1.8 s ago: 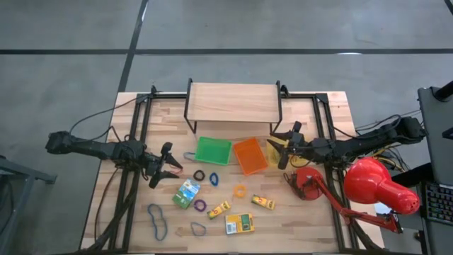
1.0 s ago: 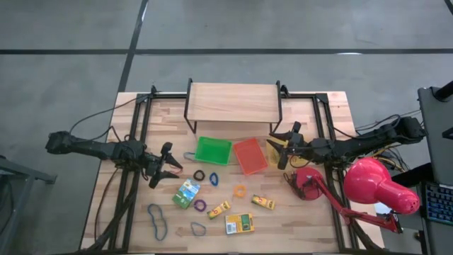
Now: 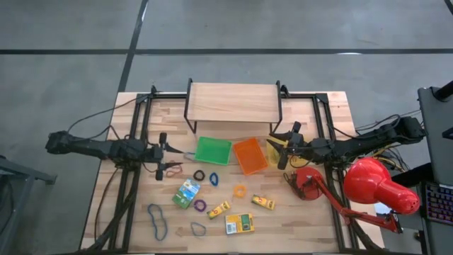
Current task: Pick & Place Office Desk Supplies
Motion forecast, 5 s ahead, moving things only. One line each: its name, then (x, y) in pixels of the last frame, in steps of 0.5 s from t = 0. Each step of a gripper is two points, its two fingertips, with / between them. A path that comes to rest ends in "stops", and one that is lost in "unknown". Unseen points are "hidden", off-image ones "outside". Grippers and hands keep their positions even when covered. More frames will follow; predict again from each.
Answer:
robot's left gripper: (183, 153)/(183, 163) (184, 151)/(184, 160) (186, 153)/(186, 162) (186, 154)/(187, 162) (187, 153)/(188, 161) (187, 155)/(188, 162) (187, 156)/(188, 163) (187, 157)/(187, 163) (188, 161)/(188, 161) (190, 160)/(190, 160) (192, 155)/(192, 155)

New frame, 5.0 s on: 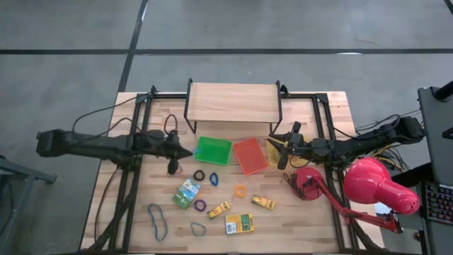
light blue rubber band: (194, 152) (200, 146) (225, 152) (242, 157) (244, 166) (244, 181) (250, 185) (254, 184) (253, 183) (253, 179) (252, 178)
robot's left gripper: (192, 155)/(192, 155) (201, 148)/(201, 148) (222, 149)/(222, 149) (243, 160)/(243, 160) (243, 162)/(243, 162) (238, 188)/(238, 188) (249, 188)/(249, 188) (252, 186)/(252, 186) (252, 184)/(250, 188) (251, 180)/(249, 189) (250, 177)/(247, 188)

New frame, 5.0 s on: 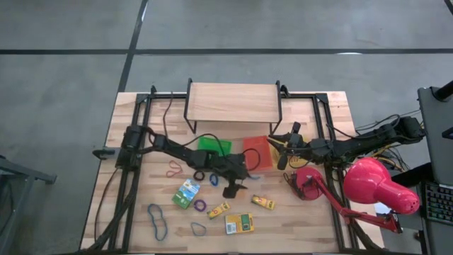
robot's left gripper: (250, 177)/(247, 188) (248, 178)/(246, 189) (254, 171)/(250, 183) (253, 158)/(252, 170) (251, 161)/(250, 171) (250, 163)/(248, 172) (249, 165)/(248, 170) (244, 167)/(244, 170) (245, 166)/(244, 170) (246, 172)/(244, 177) (207, 163)/(206, 169)

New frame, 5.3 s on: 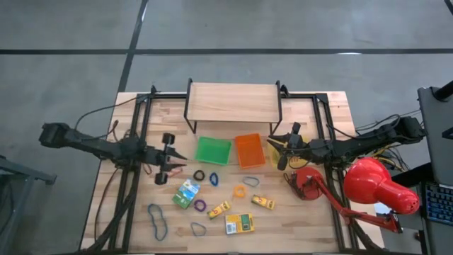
robot's left gripper: (187, 161)/(187, 166) (184, 160)/(183, 165) (186, 163)/(185, 168) (186, 163)/(185, 168) (180, 167)/(177, 171) (174, 171)/(172, 176) stops
robot's right gripper: (267, 140)/(268, 137) (267, 140)/(268, 137) (267, 140)/(268, 137) (267, 140)/(268, 137) (267, 140)/(268, 137) (267, 140)/(268, 137) (267, 140)/(268, 137) (267, 140)/(268, 137) (265, 144)/(266, 142) (263, 157)/(263, 154) (255, 175)/(254, 172)

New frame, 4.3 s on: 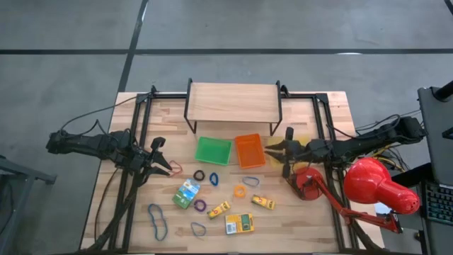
light blue rubber band: (251, 181) (251, 181) (251, 181) (251, 181) (251, 181) (251, 181) (251, 181) (255, 173) (275, 153) (287, 152) (284, 152)
robot's right gripper: (264, 151)/(264, 148) (256, 169)/(256, 166) (256, 178)/(255, 176) (258, 188)/(256, 183) (259, 188)/(256, 183) (258, 187)/(257, 183) (257, 183)/(257, 183) (255, 180)/(255, 180) (277, 157)/(277, 157) (293, 148)/(293, 148) (288, 147)/(288, 147)

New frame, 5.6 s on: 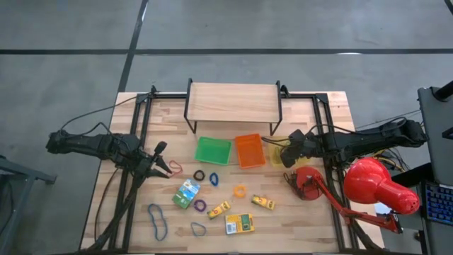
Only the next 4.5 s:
robot's left gripper: (172, 174)/(169, 178) (172, 174)/(169, 178) (172, 174)/(169, 178) (172, 174)/(169, 178) (172, 174)/(169, 178) (172, 174)/(169, 178) (172, 174)/(169, 178) (172, 174)/(169, 178) (172, 173)/(170, 178) (178, 160)/(176, 165)
robot's right gripper: (284, 150)/(288, 147) (283, 150)/(287, 147) (269, 150)/(272, 144) (255, 157)/(257, 151) (243, 169)/(244, 163) stops

